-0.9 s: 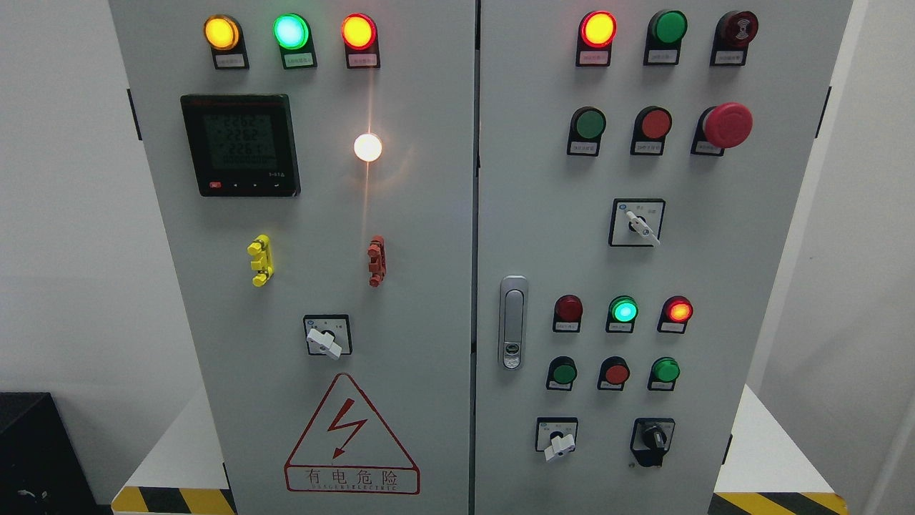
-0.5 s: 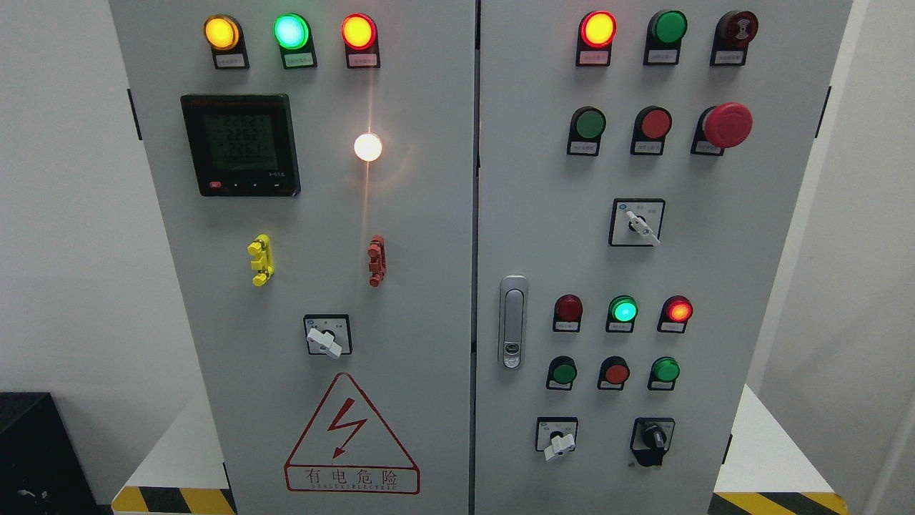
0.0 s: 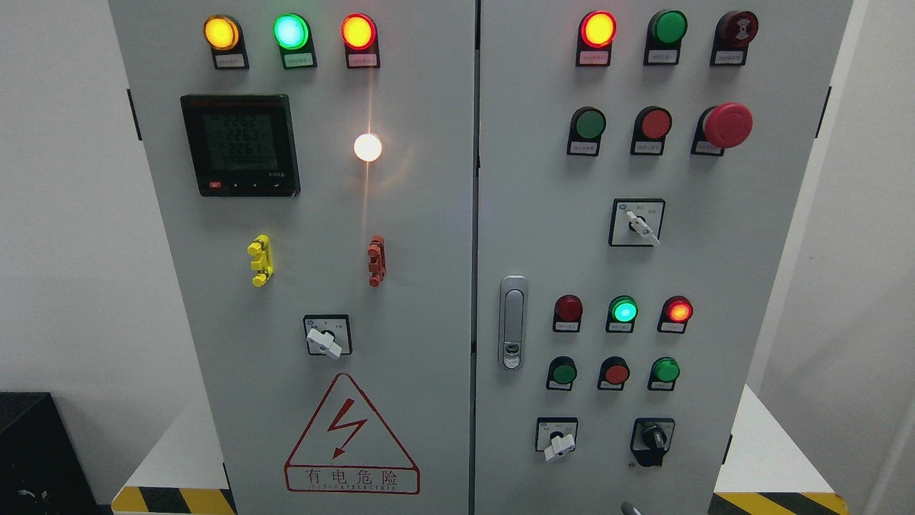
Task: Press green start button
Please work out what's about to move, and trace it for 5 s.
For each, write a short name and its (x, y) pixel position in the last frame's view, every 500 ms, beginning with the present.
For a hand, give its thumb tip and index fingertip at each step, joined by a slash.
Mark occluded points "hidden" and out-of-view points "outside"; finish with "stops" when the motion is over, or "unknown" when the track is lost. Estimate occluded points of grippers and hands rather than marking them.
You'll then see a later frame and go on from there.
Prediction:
grey robot hand: (583, 514)/(625, 505) (578, 514)/(628, 479) (563, 514)/(608, 454) (554, 505)/(597, 420) (548, 486)/(589, 400) (545, 468)/(583, 388) (541, 458)/(574, 379) (534, 451)/(567, 371) (530, 447)/(564, 369) (531, 452)/(561, 373) (534, 467)/(559, 387)

